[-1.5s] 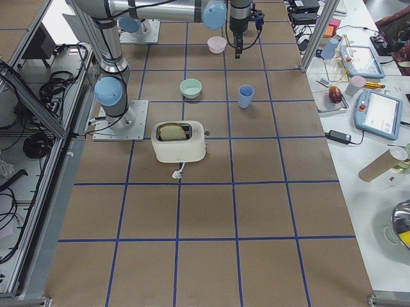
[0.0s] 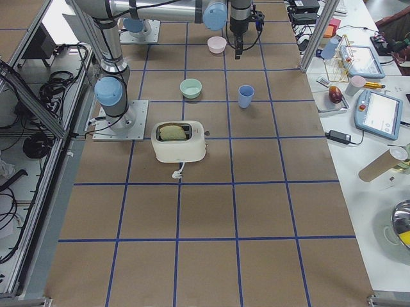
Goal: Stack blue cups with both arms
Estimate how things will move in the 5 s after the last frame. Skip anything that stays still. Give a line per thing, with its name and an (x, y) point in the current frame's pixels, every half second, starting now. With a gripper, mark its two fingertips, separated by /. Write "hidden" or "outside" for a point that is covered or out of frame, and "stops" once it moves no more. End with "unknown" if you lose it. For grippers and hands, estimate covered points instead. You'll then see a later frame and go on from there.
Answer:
blue cup: (245, 96) (245, 96) (245, 96) (245, 96) (245, 96) (245, 96) (245, 96) (245, 96) (245, 96) (244, 90) (241, 69)
right gripper: (238, 59)/(238, 55) (239, 61)/(239, 56) (244, 67)/(244, 62) (249, 74)/(249, 69) (250, 87)/(250, 82) (252, 101)/(251, 95) (251, 107)/(251, 101) (249, 107)/(249, 101) (248, 104)/(248, 99) (246, 94)/(246, 90) (242, 71)/(242, 68)
left gripper: outside outside outside outside outside (232, 49)/(232, 46) (232, 49)/(232, 45) (232, 48)/(232, 43) (229, 32)/(229, 27) (226, 15)/(226, 12) outside

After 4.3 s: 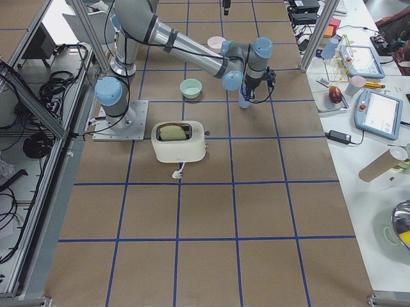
blue cup: (245, 96) (242, 75) (238, 56) (233, 46) (230, 42) (230, 44) (230, 47) (229, 50) (229, 52) stops
right gripper: (247, 100)/(247, 97) (243, 78)/(243, 75) (238, 57)/(238, 54) (233, 47)/(233, 44) (230, 43)/(230, 40) (230, 45)/(230, 42) (229, 47)/(229, 44) (232, 49)/(232, 45) (235, 50)/(235, 46) (239, 51)/(239, 46) (238, 53)/(238, 48)

